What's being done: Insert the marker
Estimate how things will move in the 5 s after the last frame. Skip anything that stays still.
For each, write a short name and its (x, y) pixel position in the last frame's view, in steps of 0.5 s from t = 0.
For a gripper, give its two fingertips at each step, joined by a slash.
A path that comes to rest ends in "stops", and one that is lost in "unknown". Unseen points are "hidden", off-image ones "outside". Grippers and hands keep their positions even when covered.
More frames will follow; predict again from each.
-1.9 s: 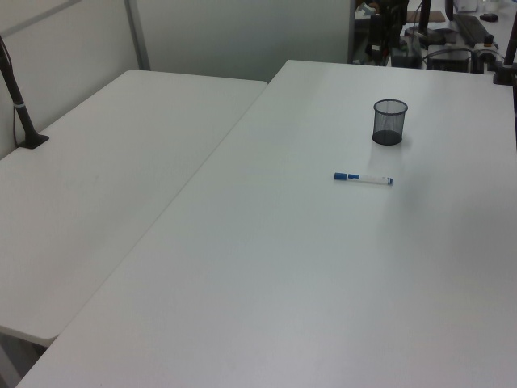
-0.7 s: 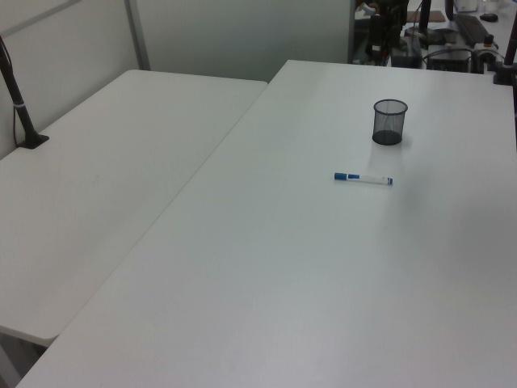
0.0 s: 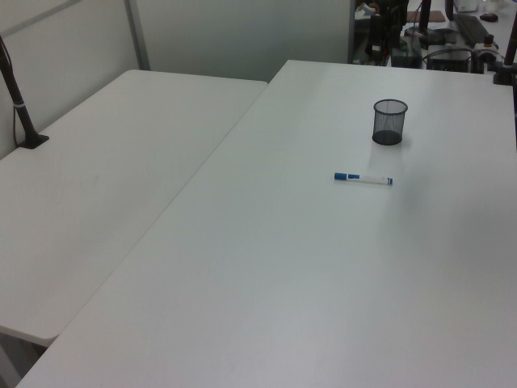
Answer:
gripper: (393, 48)/(378, 61) (393, 51)/(378, 63) (394, 52)/(379, 65) (393, 63)/(382, 76) (397, 68)/(389, 81) (387, 89)/(380, 104) (360, 115)/(353, 131) (354, 140)/(347, 157) (358, 161)/(354, 176) (352, 165)/(346, 179) (351, 168)/(346, 179)

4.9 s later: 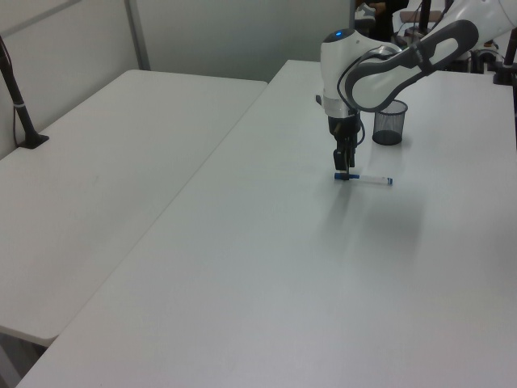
blue and white marker: (364, 179) (364, 179) (363, 179) (361, 177) (362, 150) (369, 95) (393, 62) (385, 76) (382, 86) (381, 90) (382, 93)
gripper: (351, 167)/(346, 179) (348, 174)/(343, 185) (345, 176)/(342, 183) (344, 177)/(342, 181) (340, 158)/(338, 162) (350, 95)/(348, 98) (375, 56)/(372, 58) (369, 66)/(366, 68) (368, 75)/(366, 78) (368, 86)/(365, 89) (369, 82)/(366, 85)

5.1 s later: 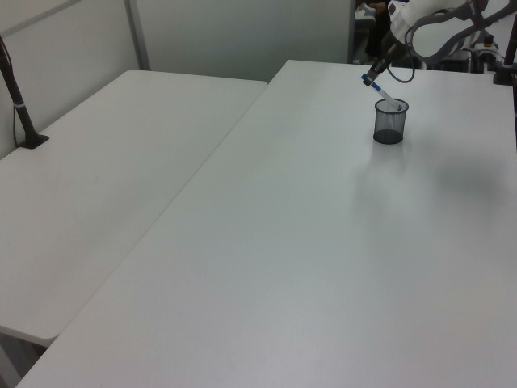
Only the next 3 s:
blue and white marker: (382, 93) (385, 98) (389, 116) stops
gripper: (369, 81)/(366, 84) (373, 85)/(370, 89) (380, 80)/(368, 93) (389, 81)/(377, 94) (393, 72)/(381, 85) (388, 61)/(377, 75) (389, 60)/(376, 75)

